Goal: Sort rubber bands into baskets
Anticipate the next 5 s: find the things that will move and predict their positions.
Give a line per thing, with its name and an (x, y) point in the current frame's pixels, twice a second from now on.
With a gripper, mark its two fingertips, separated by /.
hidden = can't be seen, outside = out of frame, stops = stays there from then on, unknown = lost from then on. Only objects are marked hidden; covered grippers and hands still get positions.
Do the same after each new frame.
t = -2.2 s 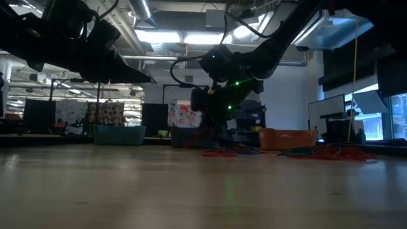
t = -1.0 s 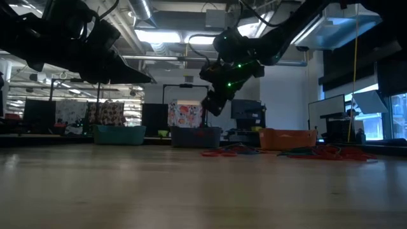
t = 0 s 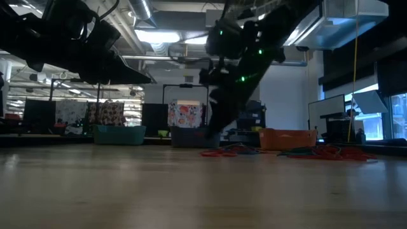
red rubber band: (219, 153) (218, 153) (213, 149) (202, 134) (195, 114) (196, 114) hidden hidden hidden hidden hidden
robot's right gripper: (208, 137)/(212, 135) (211, 155)/(213, 153) (211, 149)/(211, 148) (204, 113)/(204, 112) (196, 90)/(197, 90) (203, 89)/(204, 89) (200, 106)/(205, 102) (226, 126)/(228, 121) (263, 140)/(262, 133) (258, 151)/(260, 147) (257, 155)/(258, 153)

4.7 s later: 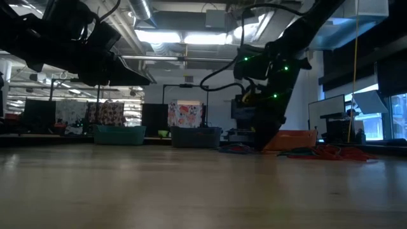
red rubber band: (242, 149) (243, 148) (239, 118) (222, 110) (204, 103) (191, 97) (193, 94) (195, 78) (197, 88) (199, 123) (205, 134)
orange rubber band: (262, 151) (263, 151) (242, 133) (219, 131) (196, 129) (180, 125) (188, 116) (186, 81) (187, 89) (194, 147) (195, 148)
robot's right gripper: (259, 157)/(261, 153) (261, 149)/(261, 148) (235, 99)/(235, 99) (211, 89)/(212, 89) (201, 86)/(201, 85) (194, 69)/(195, 69) (196, 72)/(196, 72) (193, 76)/(193, 76) (191, 77)/(192, 77) (199, 100)/(199, 100) (228, 128)/(230, 130)

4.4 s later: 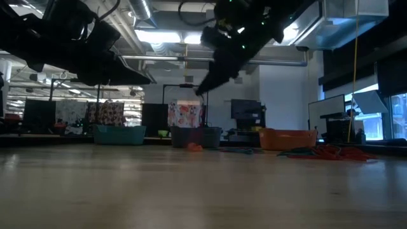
red rubber band: (197, 121) (204, 132) (211, 143) (218, 154) (213, 145) (201, 129) (189, 112) (192, 115) (198, 128) (200, 134) hidden
robot's right gripper: (197, 93)/(197, 93) (228, 129)/(230, 130) (216, 131)/(215, 133) (214, 153)/(214, 152) (211, 140)/(211, 140) (199, 108)/(199, 108) (195, 81)/(195, 81) (197, 95)/(198, 94) (199, 108)/(202, 107) (197, 121)/(199, 121) (196, 138)/(199, 136)

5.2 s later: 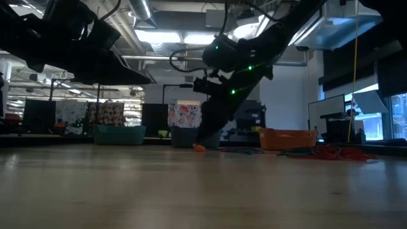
orange rubber band: (199, 148) (206, 141) (213, 135) (243, 122) (278, 114) (291, 118) hidden hidden hidden hidden hidden
teal rubber band: (234, 149) (234, 149) (234, 149) (234, 149) (234, 149) (234, 149) (234, 149) (234, 149) (234, 149) (234, 149) (223, 144)
robot's right gripper: (197, 141)/(200, 138) (201, 151)/(203, 149) (204, 143)/(204, 143) (233, 117)/(233, 117) (275, 108)/(275, 108) (280, 120)/(284, 119) (253, 106)/(259, 107) (227, 121)/(232, 122) (217, 149)/(223, 147) (223, 153)/(223, 153) (203, 135)/(203, 134)

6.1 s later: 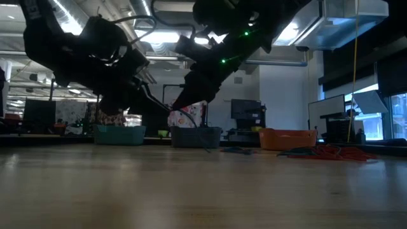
teal rubber band: (193, 127) (193, 127) (191, 125) (165, 118) (133, 109) hidden hidden hidden hidden hidden hidden
robot's left gripper: (168, 112)/(167, 114) (168, 110)/(168, 111) (169, 108)/(169, 108) (156, 96)/(156, 96) (136, 83)/(136, 83) (119, 90)/(120, 90) (121, 102)/(126, 104) (172, 93)/(174, 92) (197, 128)/(200, 128) (194, 133)/(195, 134) (193, 135)/(192, 137)
robot's right gripper: (175, 107)/(175, 107) (174, 106)/(174, 106) (180, 100)/(183, 98) (217, 100)/(217, 98) (231, 114)/(231, 110) (230, 114)/(230, 110) (230, 115)/(230, 111) (242, 123)/(243, 116) (256, 139)/(259, 133) (253, 152)/(258, 150) (252, 153)/(252, 153)

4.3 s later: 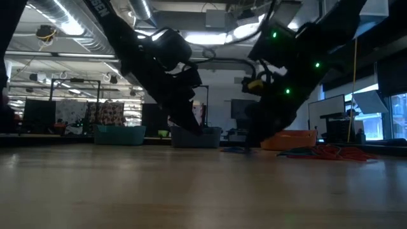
blue rubber band: (238, 150) (233, 147) (229, 144) (224, 138) (224, 132) (223, 129) (208, 124) (186, 113) (164, 102) (139, 110) (127, 116)
robot's left gripper: (195, 132)/(197, 132) (195, 132)/(196, 133) (190, 137)/(189, 140) (208, 124)/(205, 127) (214, 117)/(213, 116) (218, 113)/(215, 114) (214, 116)/(213, 116) (196, 107)/(196, 107) (160, 86)/(160, 86) (134, 97)/(134, 97) (123, 99)/(125, 100)
robot's right gripper: (247, 147)/(253, 144) (253, 153)/(254, 153) (244, 147)/(244, 147) (230, 130)/(230, 130) (224, 123)/(224, 123) (216, 113)/(216, 113) (216, 113)/(216, 113) (247, 116)/(245, 116) (254, 128)/(252, 127) stops

